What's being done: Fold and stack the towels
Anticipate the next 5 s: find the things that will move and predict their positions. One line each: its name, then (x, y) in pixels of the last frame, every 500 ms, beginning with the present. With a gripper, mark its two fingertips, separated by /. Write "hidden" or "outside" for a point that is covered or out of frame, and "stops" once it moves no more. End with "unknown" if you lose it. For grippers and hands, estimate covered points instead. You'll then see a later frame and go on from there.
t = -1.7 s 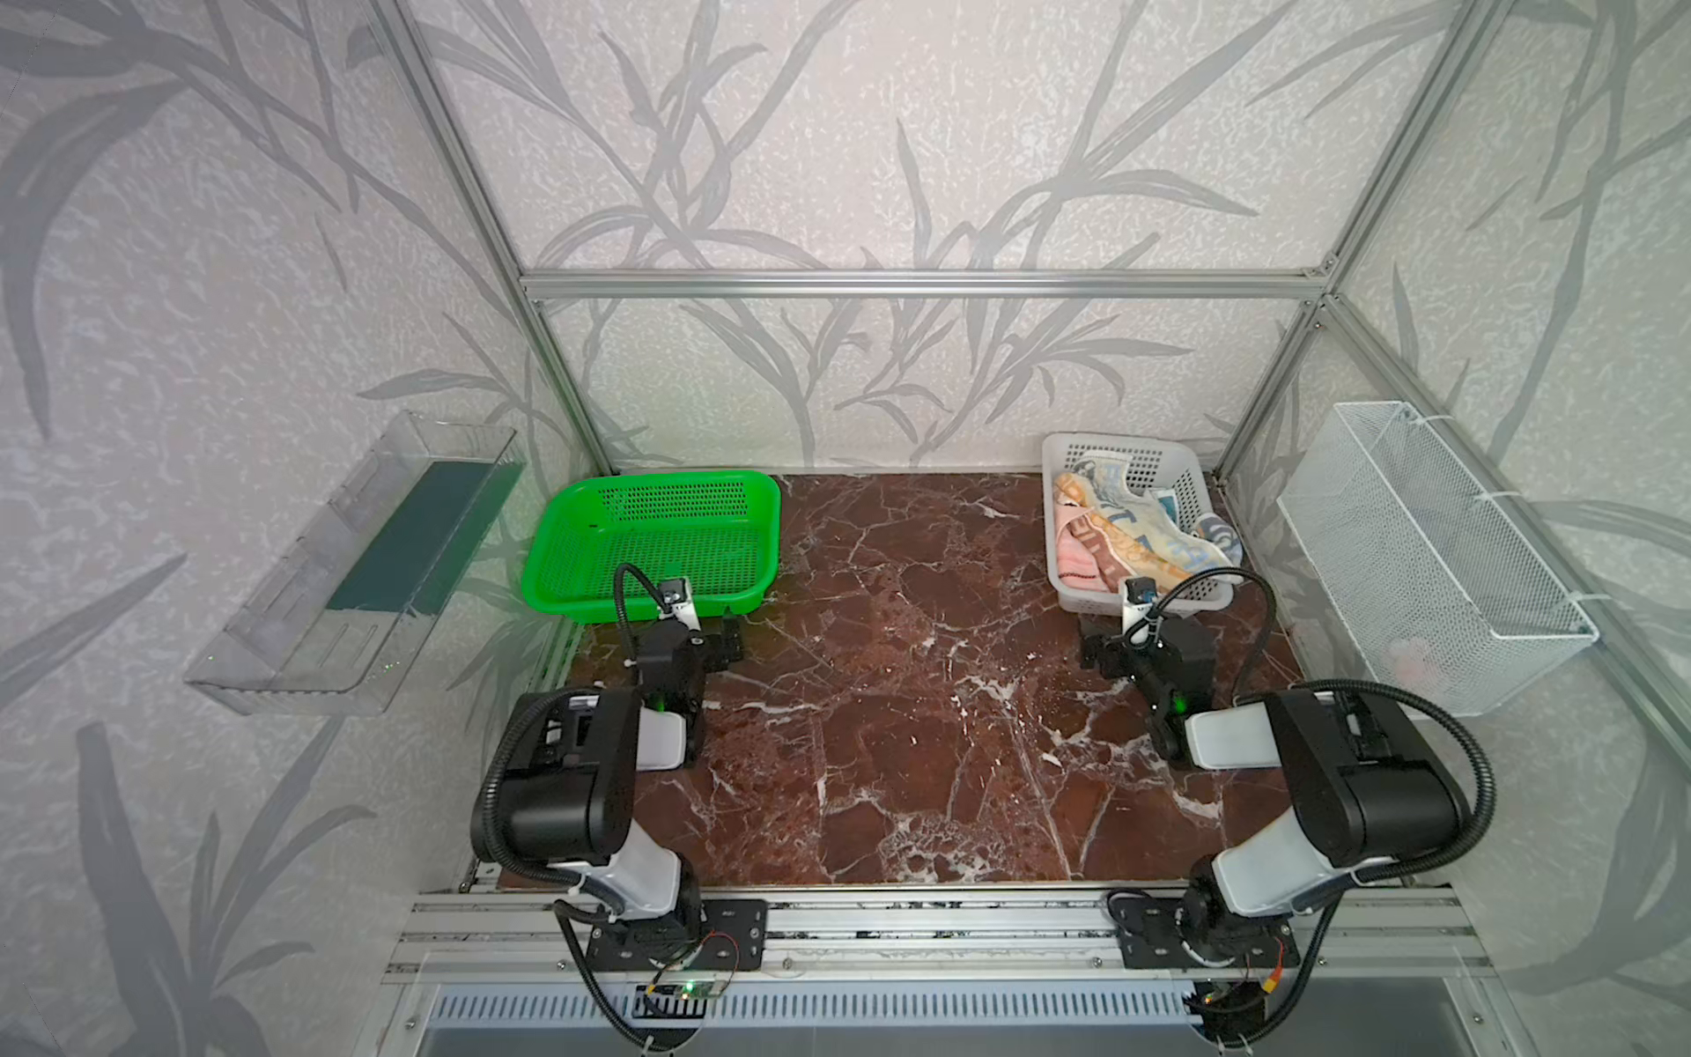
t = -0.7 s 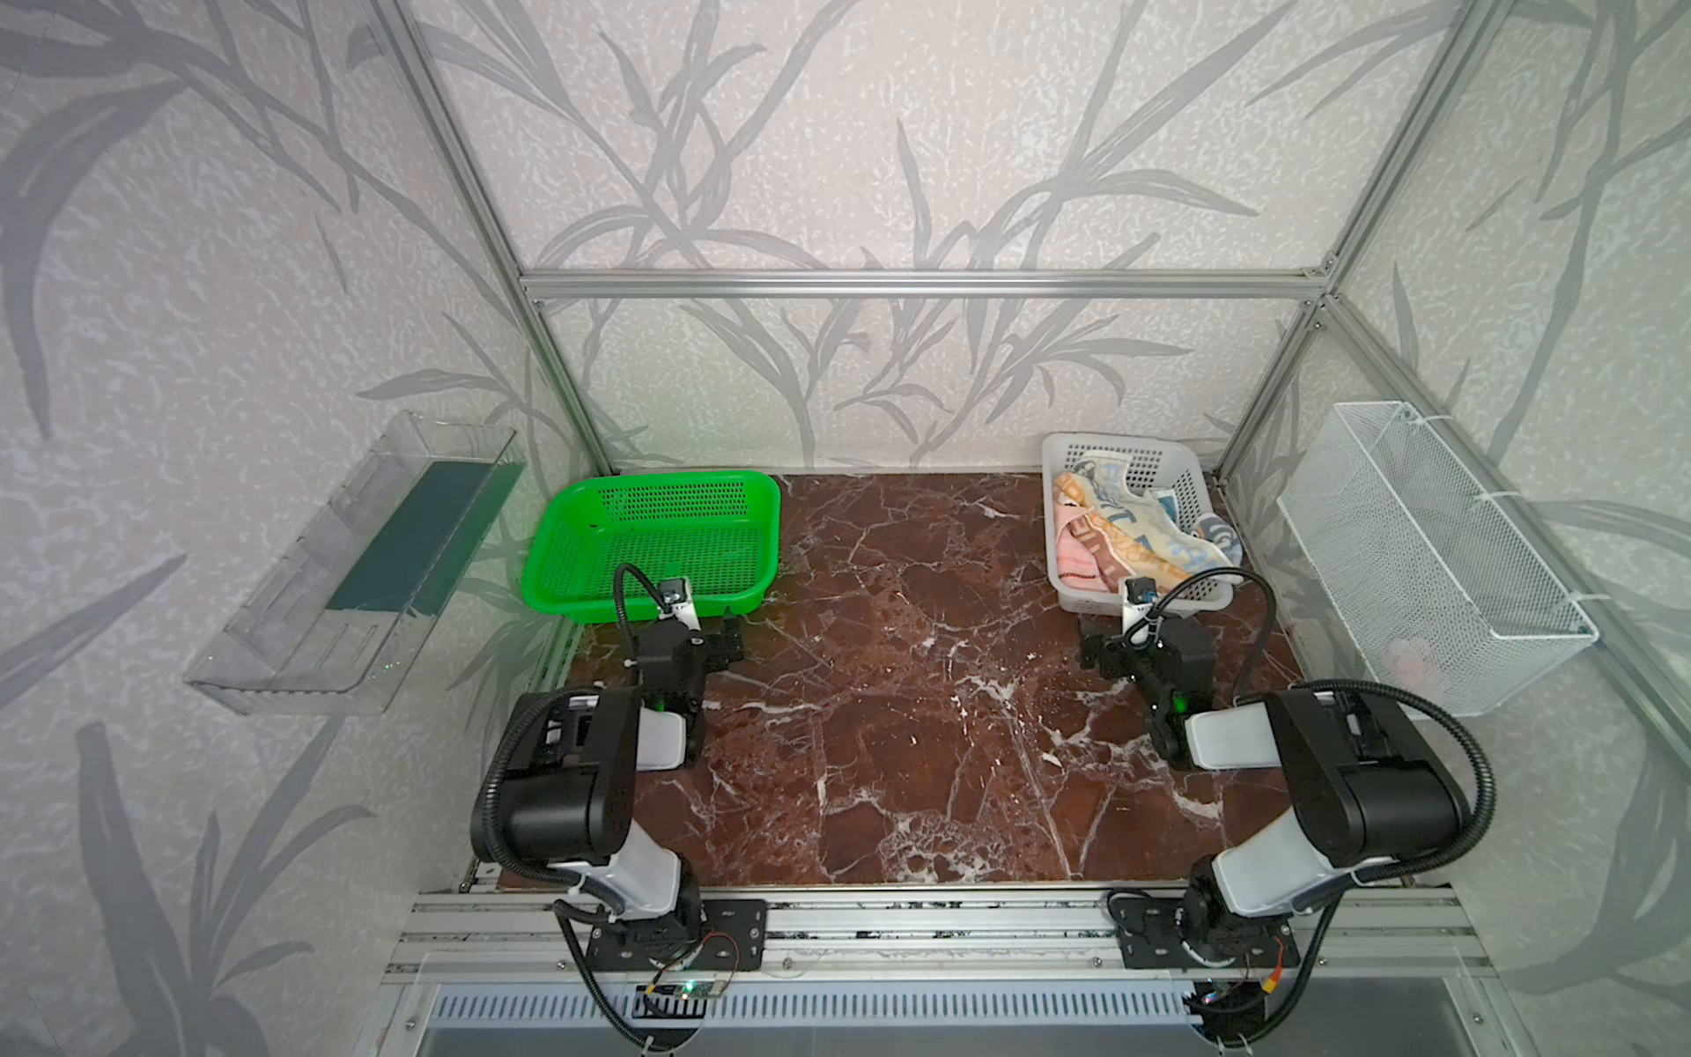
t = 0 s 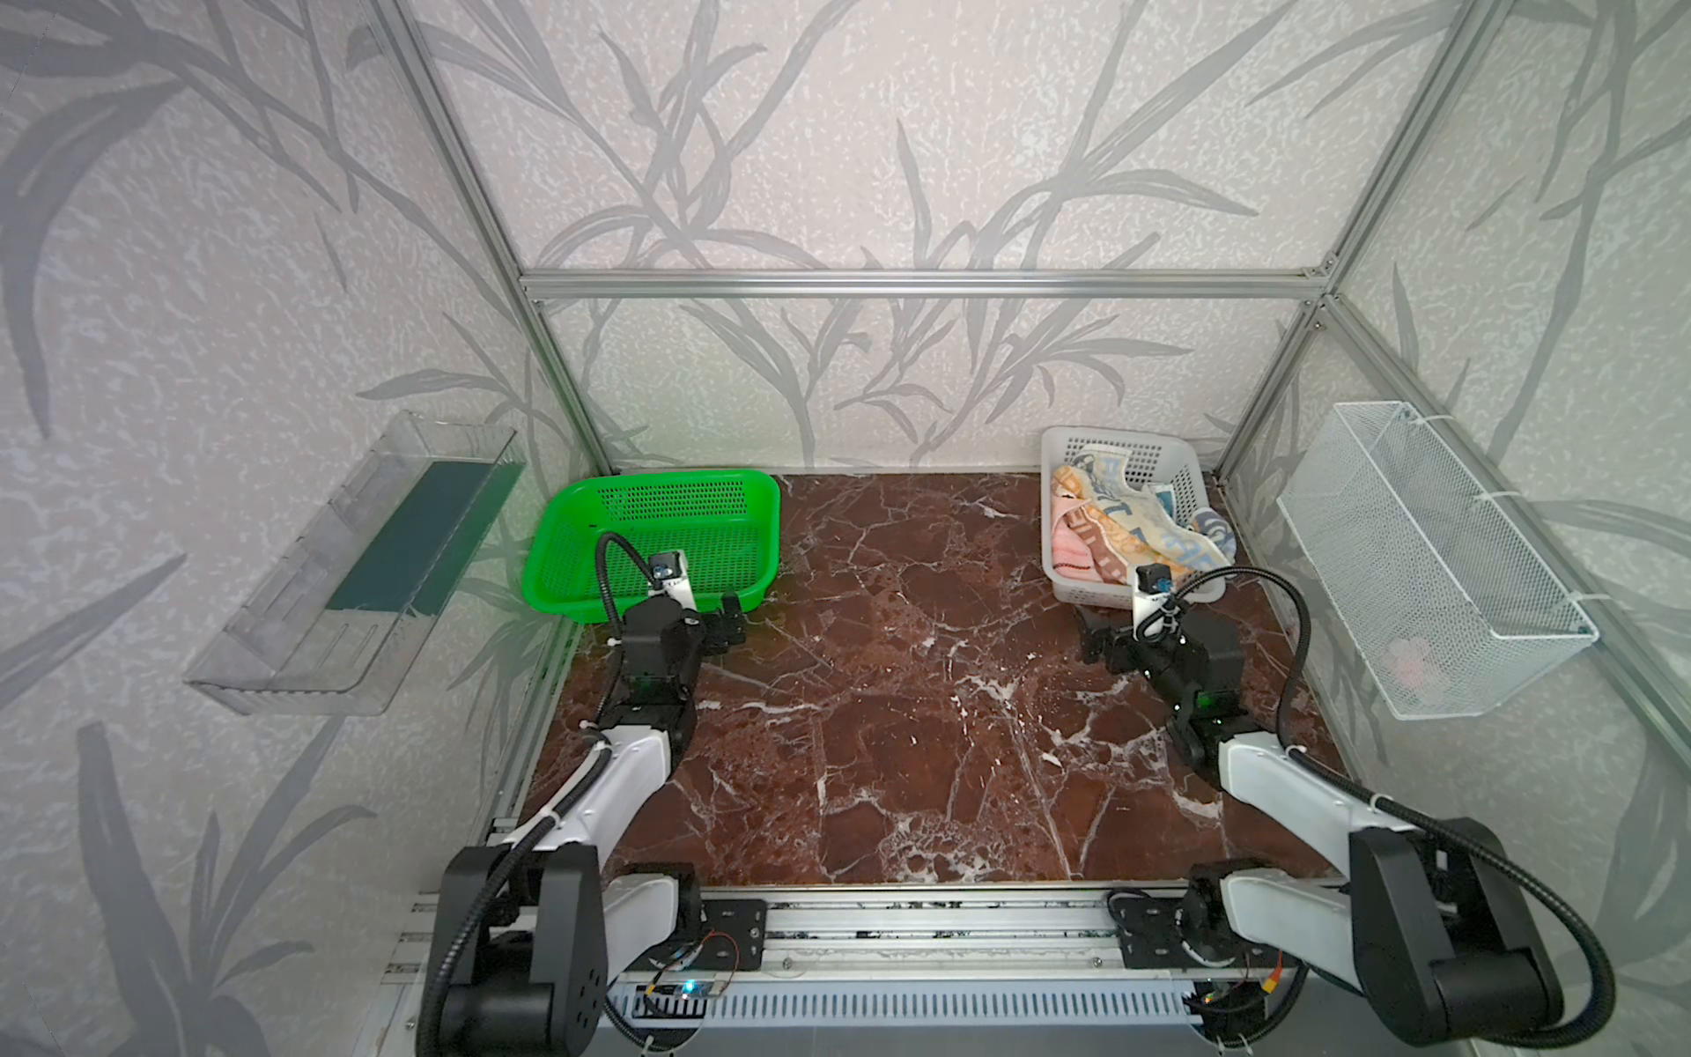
striped RABBIT towel: (1133, 523) (1133, 523) (1133, 523) (1133, 523) (1130, 511) (1054, 513) (971, 549) (969, 588) (966, 617) stops
robot's left gripper: (663, 594)/(728, 586) (778, 560)/(839, 569) (842, 582)/(898, 599) (845, 579)/(901, 597) (843, 575)/(899, 592) (841, 578)/(898, 596) (829, 583)/(887, 602) (816, 597)/(876, 614) (831, 612)/(888, 633) (867, 634)/(921, 664) (838, 623)/(898, 649)
robot's right gripper: (1076, 609)/(1138, 595) (1114, 533)/(1184, 540) (1117, 518)/(1180, 522) (1142, 525)/(1161, 526) (1153, 495)/(1156, 495) (1075, 431)/(1078, 430) (997, 486)/(999, 485) (941, 557)/(950, 554) (955, 595)/(1011, 572) (981, 666)/(1027, 647) (963, 678)/(966, 677)

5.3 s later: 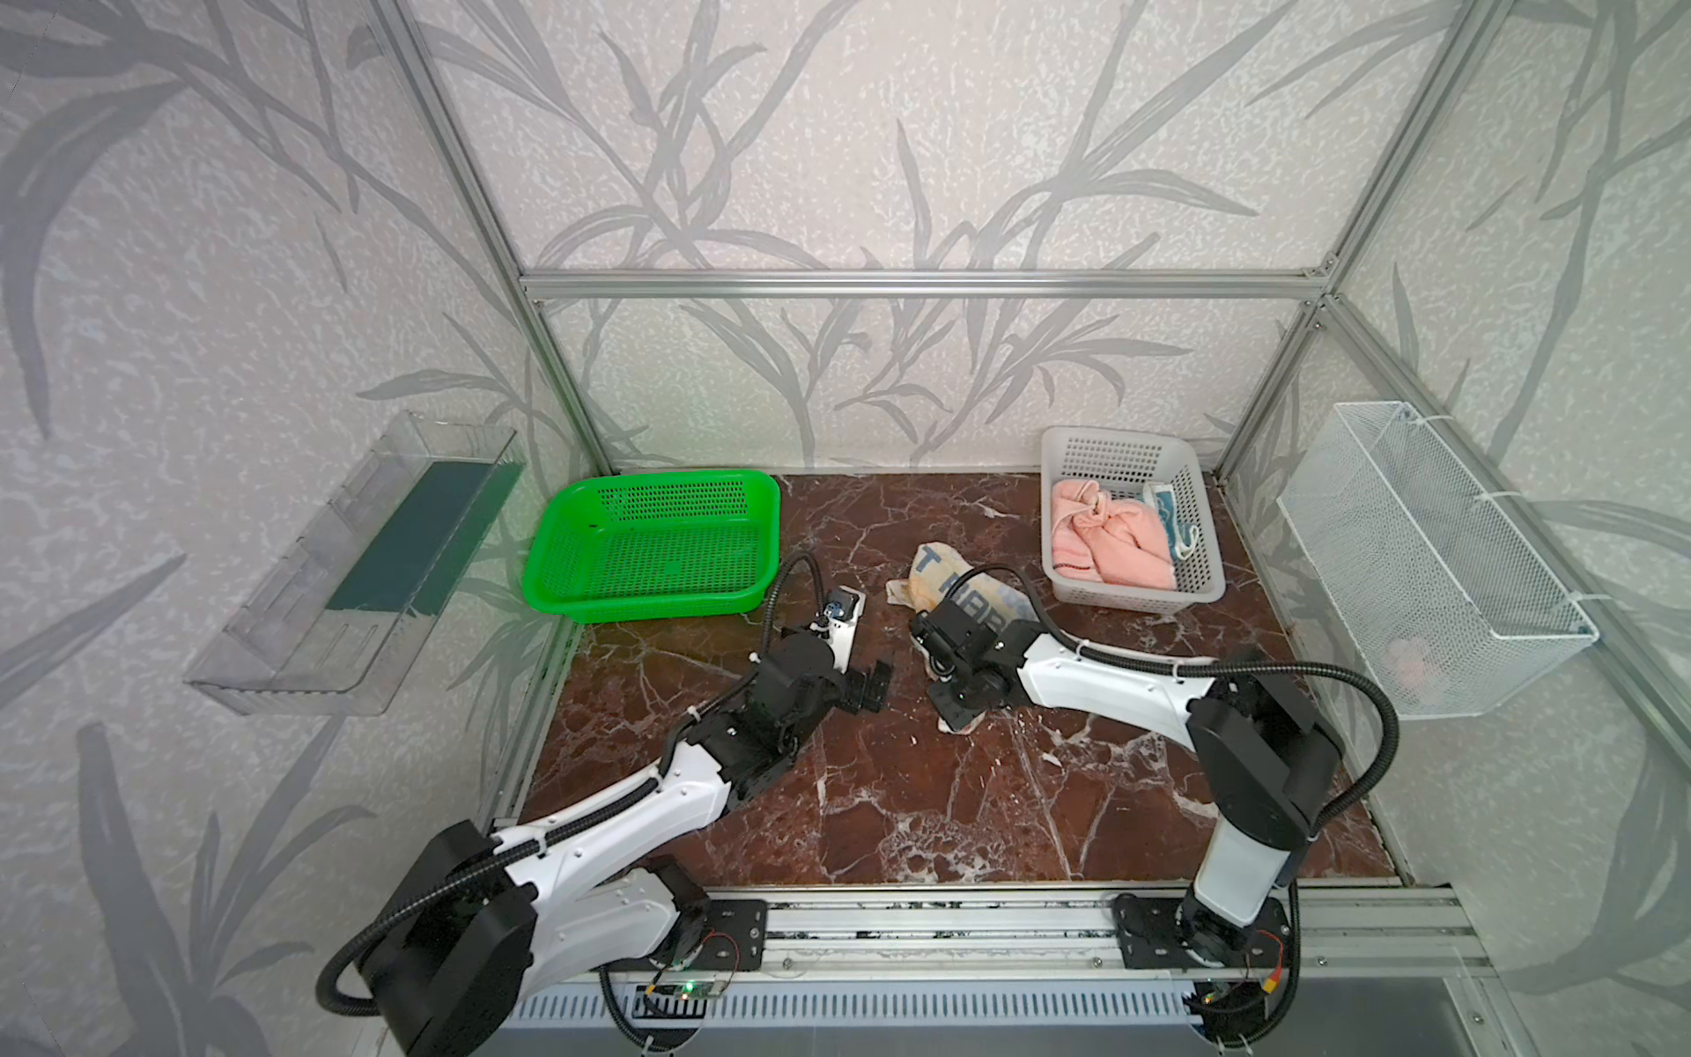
striped RABBIT towel: (964, 618) (954, 690) (945, 690) (948, 672) (943, 675) (943, 666) (943, 663) (943, 663) (941, 661) (941, 646) (942, 632)
robot's left gripper: (829, 623)/(890, 649) (781, 623)/(850, 645) (795, 618)/(861, 642) (815, 568)/(876, 592) (811, 558)/(872, 578) (796, 565)/(857, 583) (789, 565)/(851, 581) (786, 569)/(850, 584) (785, 574)/(848, 589) (780, 578)/(843, 596) (789, 560)/(847, 593)
robot's right gripper: (954, 696)/(956, 694) (926, 694)/(928, 692) (927, 628)/(929, 627) (957, 622)/(988, 607) (921, 696)/(943, 666) (926, 749)/(945, 716) (935, 760)/(952, 732) (929, 773)/(944, 748) (932, 760)/(941, 746) (942, 738)/(944, 736) (967, 686)/(969, 684)

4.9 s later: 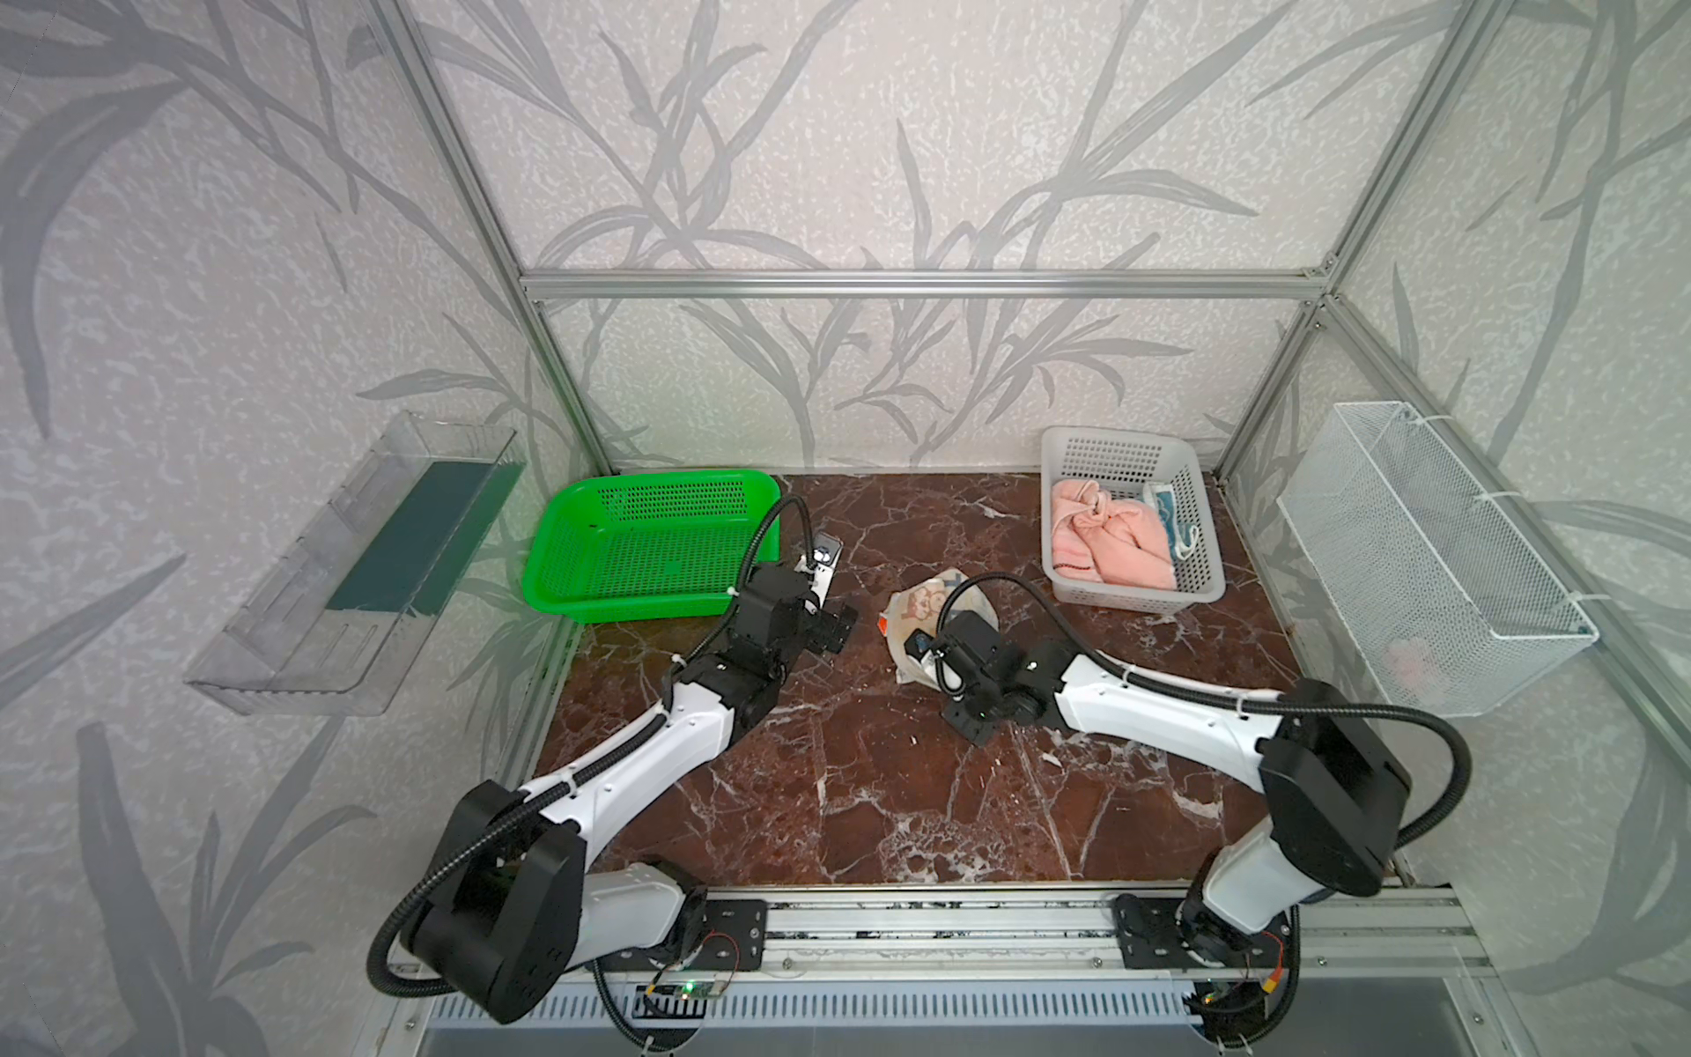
striped RABBIT towel: (941, 634) (949, 624) (951, 619) (951, 618) (954, 618) (959, 616) (957, 611) (956, 609) (956, 598) (953, 564) (918, 497)
robot's left gripper: (784, 564)/(844, 593) (824, 549)/(870, 593) (856, 563)/(894, 611) (865, 582)/(899, 632) (877, 571)/(912, 619) (886, 580)/(919, 624) (893, 575)/(917, 605) (897, 572)/(916, 596) (904, 579)/(905, 579) (888, 540)/(888, 540) (854, 421)/(854, 421)
robot's right gripper: (960, 703)/(962, 701) (1017, 636)/(1019, 634) (1028, 589)/(1030, 587) (1021, 578)/(1023, 576) (1024, 576)/(1026, 574) (1024, 571)/(1026, 569) (1026, 565)/(1029, 563) (1027, 563)/(1030, 561) (1033, 556)/(1035, 554) (1026, 535)/(1029, 533) (1019, 428)/(1022, 427)

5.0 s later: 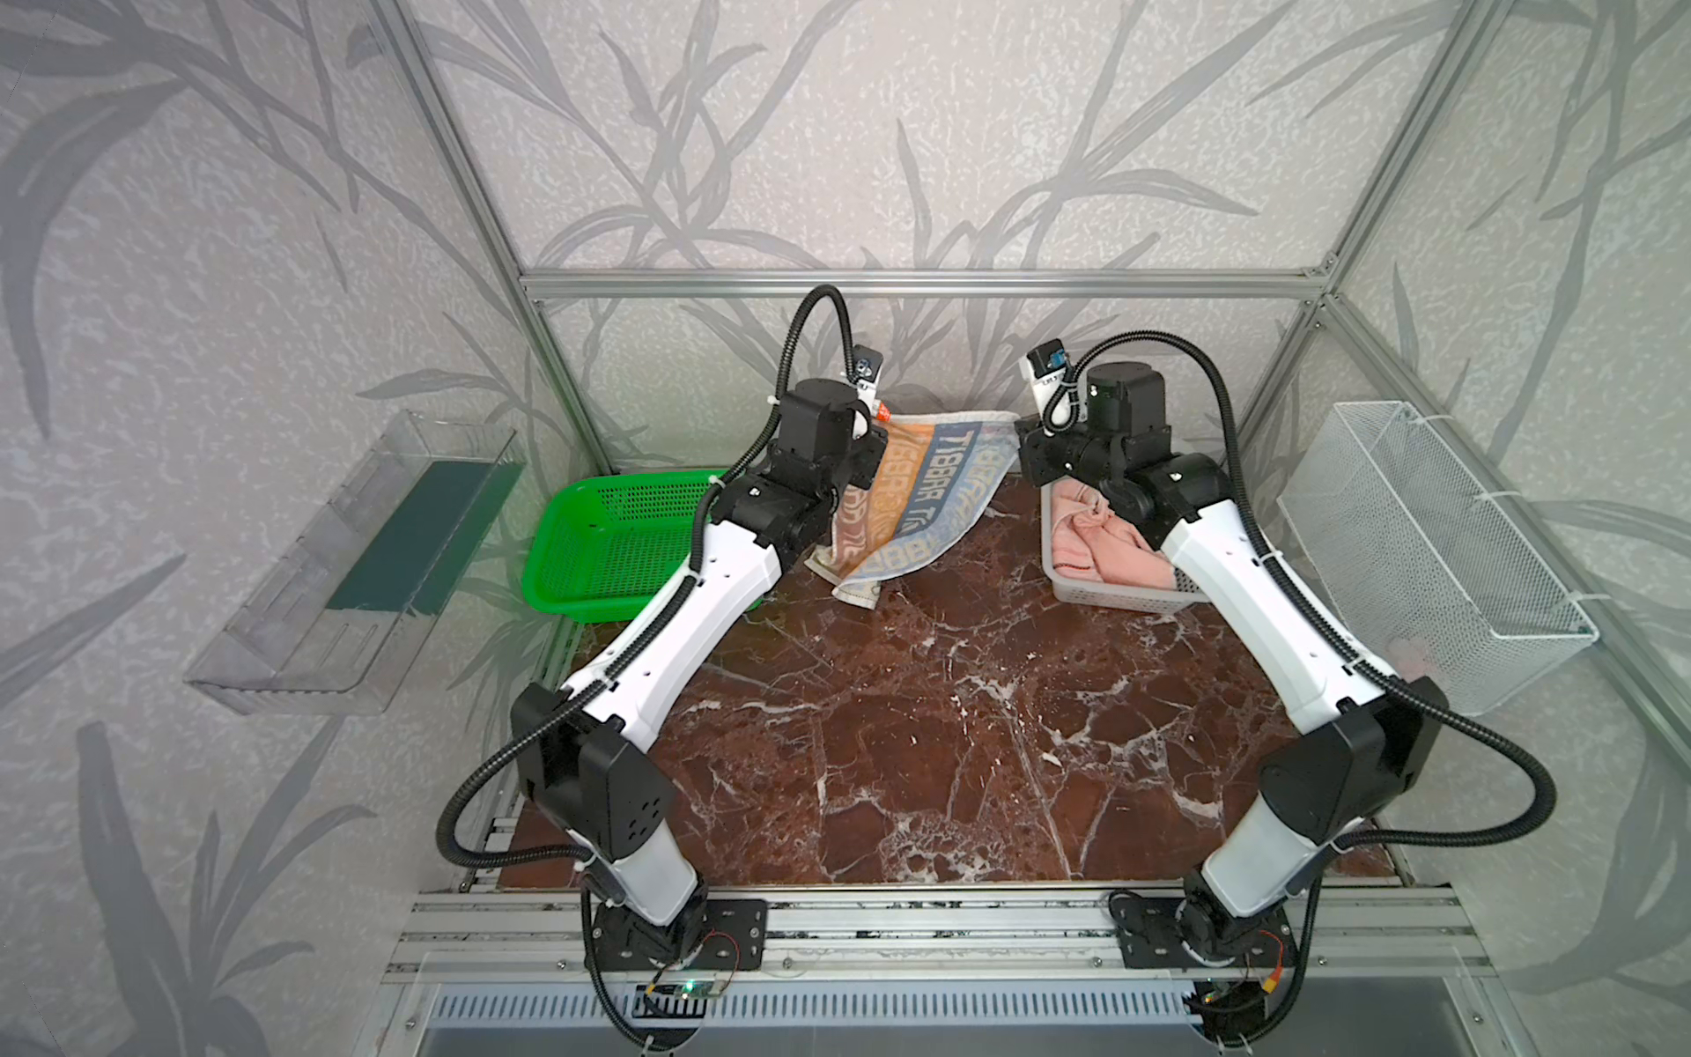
striped RABBIT towel: (914, 492) (928, 535) (931, 589) (927, 645) (921, 643) (915, 641) (909, 641) (911, 663) (912, 673) stops
robot's left gripper: (852, 421)/(852, 421) (826, 447)/(826, 447) (811, 525)/(811, 525) (814, 527)/(814, 527) (822, 490)/(822, 490) (839, 498)/(839, 498) (835, 511)/(835, 511) (834, 568)/(834, 568) (836, 618)/(836, 618) (833, 636)/(833, 636) (835, 662)/(835, 662)
robot's right gripper: (1019, 426)/(1022, 424) (1042, 443)/(1045, 440) (1067, 498)/(1070, 495) (1048, 496)/(1050, 493) (1001, 482)/(1004, 480) (980, 502)/(982, 501) (977, 540)/(978, 538) (988, 572)/(989, 569) (990, 650)/(990, 647) (993, 682)/(994, 679) (996, 707)/(997, 704)

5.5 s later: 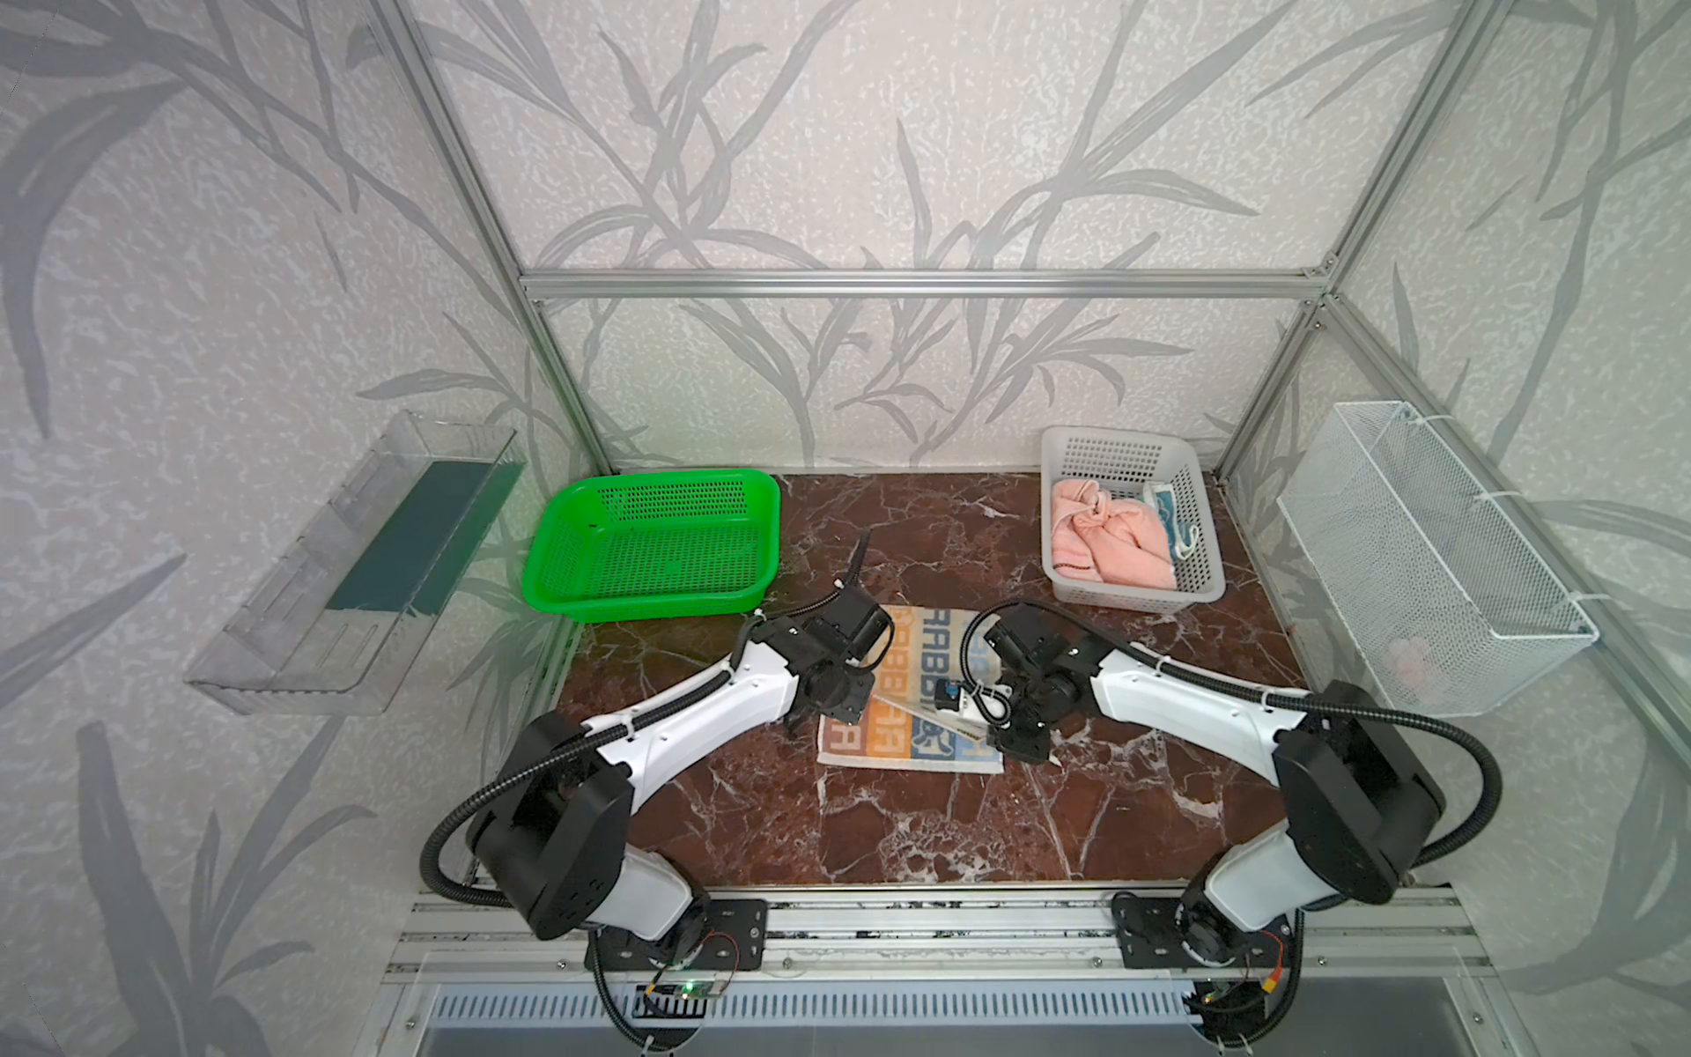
robot's left gripper: (837, 688)/(837, 688) (834, 707)/(834, 707) (822, 710)/(843, 718) (811, 699)/(837, 708) (803, 688)/(831, 696) (822, 693)/(848, 702) (829, 700)/(853, 708) (836, 688)/(860, 696) (836, 687)/(860, 695) (828, 661)/(877, 682) (840, 599)/(886, 621)
robot's right gripper: (993, 744)/(994, 741) (991, 760)/(991, 757) (999, 781)/(998, 765) (997, 793)/(995, 766) (996, 785)/(993, 755) (994, 787)/(992, 758) (1000, 785)/(998, 754) (1005, 774)/(1004, 732) (1003, 756)/(1008, 700) (1009, 662)/(1034, 635) (1023, 652)/(1041, 638)

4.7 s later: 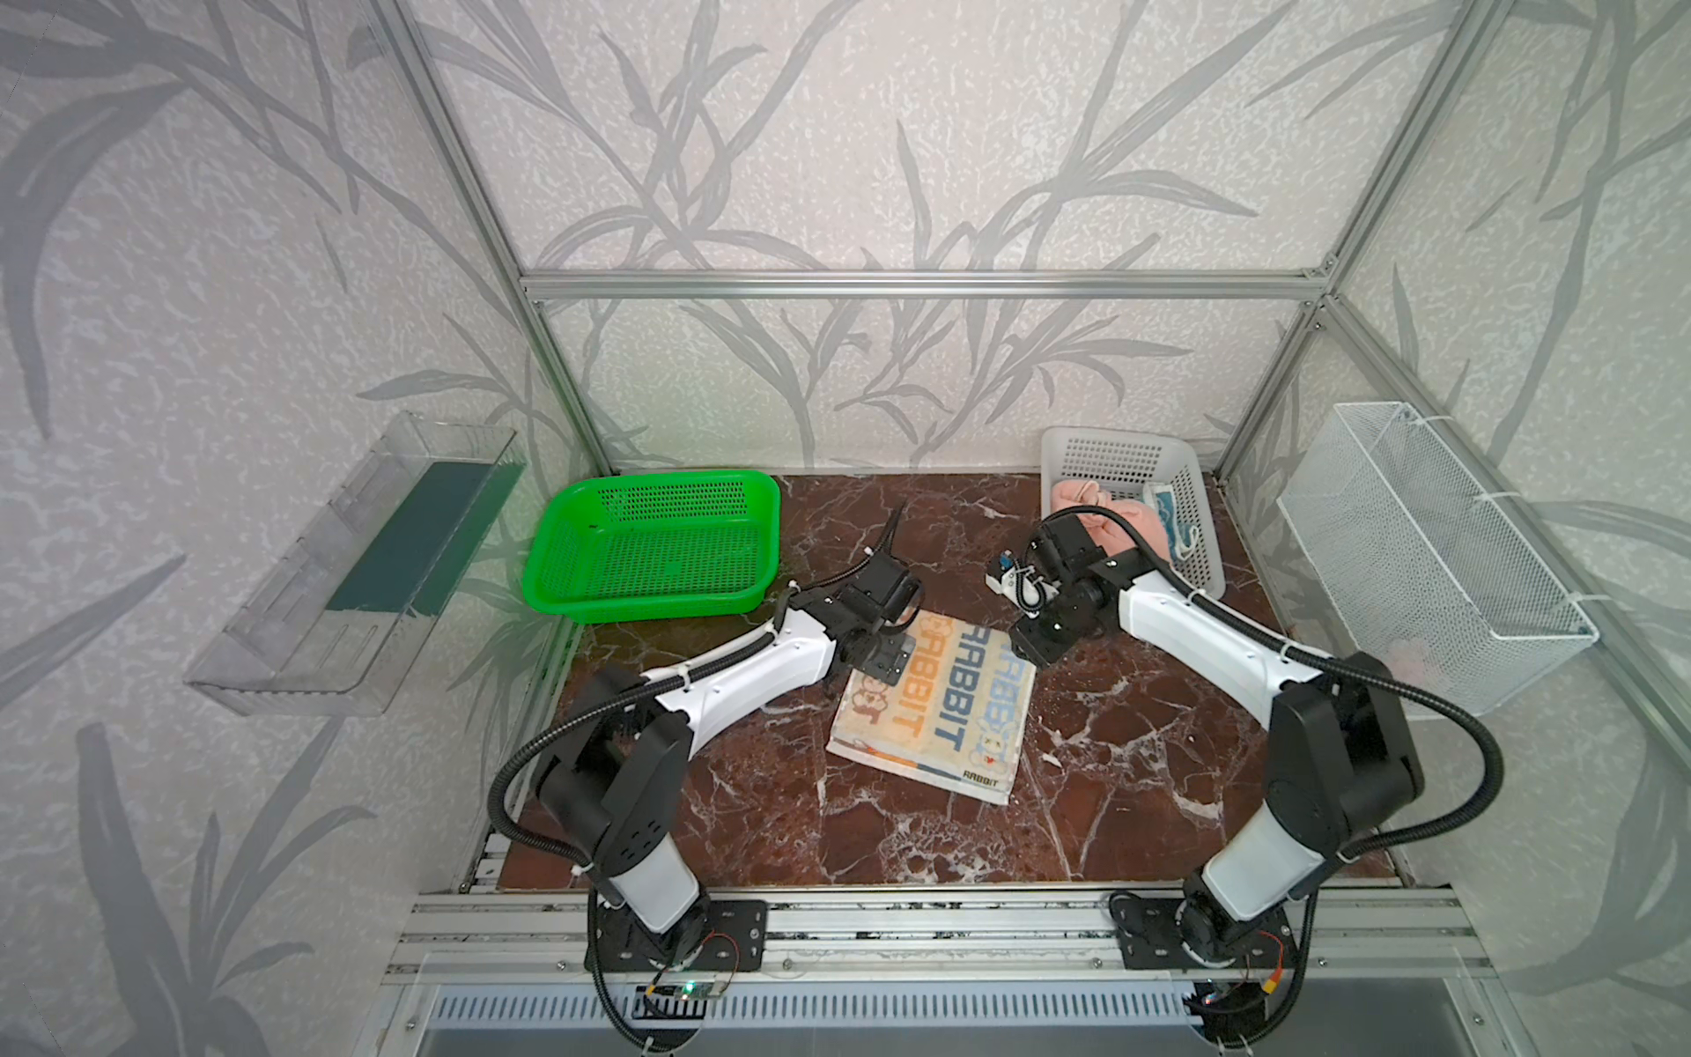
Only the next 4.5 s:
robot's left gripper: (840, 625)/(890, 650) (836, 586)/(882, 607) (832, 582)/(878, 602) (821, 586)/(867, 605) (824, 588)/(864, 606) (816, 600)/(851, 614) (823, 600)/(851, 611) (831, 603)/(851, 610) (846, 609)/(846, 609) (830, 594)/(830, 594)
robot's right gripper: (1015, 653)/(1038, 632) (1029, 656)/(1045, 643) (1027, 651)/(1037, 642) (1009, 633)/(1010, 632) (981, 615)/(981, 614) (983, 608)/(984, 605) (992, 610)/(993, 608) (993, 610)/(993, 608) (992, 610)/(992, 608) (985, 597)/(986, 595)

